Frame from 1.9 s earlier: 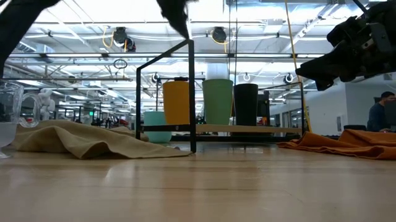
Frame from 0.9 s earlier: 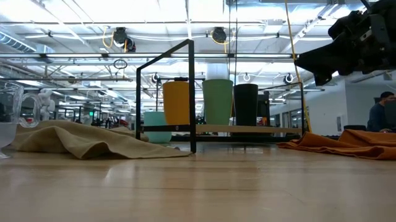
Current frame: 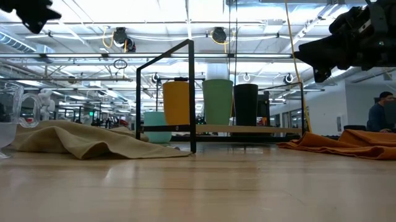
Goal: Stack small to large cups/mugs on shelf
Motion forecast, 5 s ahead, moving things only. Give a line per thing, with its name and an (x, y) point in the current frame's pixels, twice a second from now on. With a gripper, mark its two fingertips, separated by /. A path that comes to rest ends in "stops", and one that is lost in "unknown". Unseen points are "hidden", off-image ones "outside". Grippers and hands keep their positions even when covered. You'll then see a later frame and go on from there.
robot's left gripper: (62, 18)/(54, 7) (73, 21)/(64, 8) (90, 36)/(81, 21) (92, 20)/(81, 4) (89, 4)/outside (40, 20)/outside outside outside outside outside outside
robot's right gripper: (299, 49)/(295, 55) (299, 39)/(295, 45) (300, 34)/(296, 40) stops

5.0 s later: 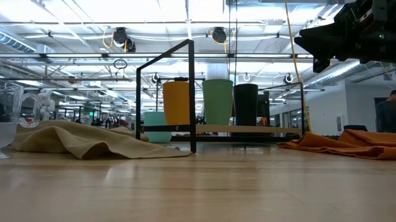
dark blue mug: hidden hidden hidden hidden hidden hidden (14, 9) (92, 7) (119, 14) (134, 19) (142, 20)
robot's left gripper: outside outside outside outside outside outside outside outside (136, 12)/(135, 11) (142, 19)/(141, 19) (150, 18)/(149, 18)
robot's right gripper: (300, 35)/(296, 40) (300, 35)/(296, 40) (300, 35)/(296, 40) (300, 35)/(296, 40) (300, 35)/(296, 40) (300, 35)/(296, 40) (301, 32)/(297, 37) (306, 11)/(300, 17) (284, 8)/(277, 13) outside outside

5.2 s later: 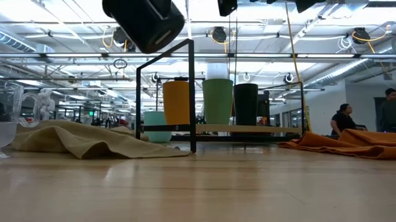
dark blue mug: (145, 19) (150, 15) (160, 12) (170, 15) (173, 15) (174, 15) (171, 16) (171, 11) (173, 10) (168, 11) (167, 11)
robot's left gripper: (152, 18)/(152, 17) (155, 14)/(155, 13) (163, 8)/(162, 7) (176, 11)/(176, 11) (177, 11)/(177, 10) (178, 11)/(177, 10) (177, 11)/(176, 11) (177, 2)/(176, 2) outside stops

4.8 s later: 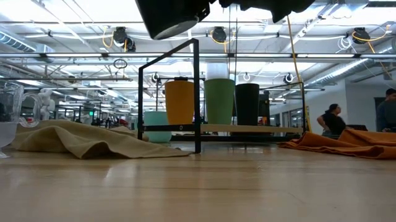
dark blue mug: (168, 11) (166, 11) (166, 11) (168, 9) (168, 8) (168, 7) (168, 6) (165, 10) (162, 15) (162, 13) (182, 6)

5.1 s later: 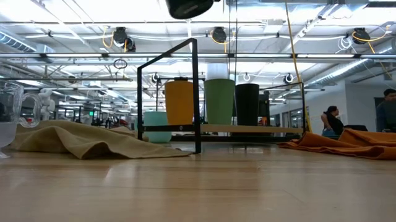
dark blue mug: (188, 4) (226, 2) (264, 7) (269, 30) (276, 52) (282, 70) (280, 80) (277, 90) (277, 96) (278, 100) (277, 103)
robot's right gripper: outside outside outside (261, 18)/(261, 18) (269, 37)/(269, 37) (272, 58)/(272, 58) (269, 69)/(269, 69) (264, 82)/(264, 82) (265, 88)/(265, 88) (265, 95)/(265, 95) (264, 96)/(264, 96)

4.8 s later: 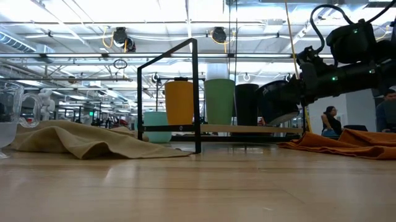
dark blue mug: (277, 102) (277, 105) (275, 106) (273, 107) (272, 107) (273, 109) (273, 110) (274, 106) (275, 106) (274, 109) (274, 110)
robot's right gripper: (264, 95)/(264, 95) (264, 97)/(264, 97) (264, 97)/(264, 97) (264, 98)/(265, 99) (264, 96)/(265, 100) (264, 94)/(265, 100) (267, 100)/(267, 105) (272, 87)/(272, 93) (277, 89)/(276, 94) (277, 93)/(276, 99) (276, 97)/(277, 103)

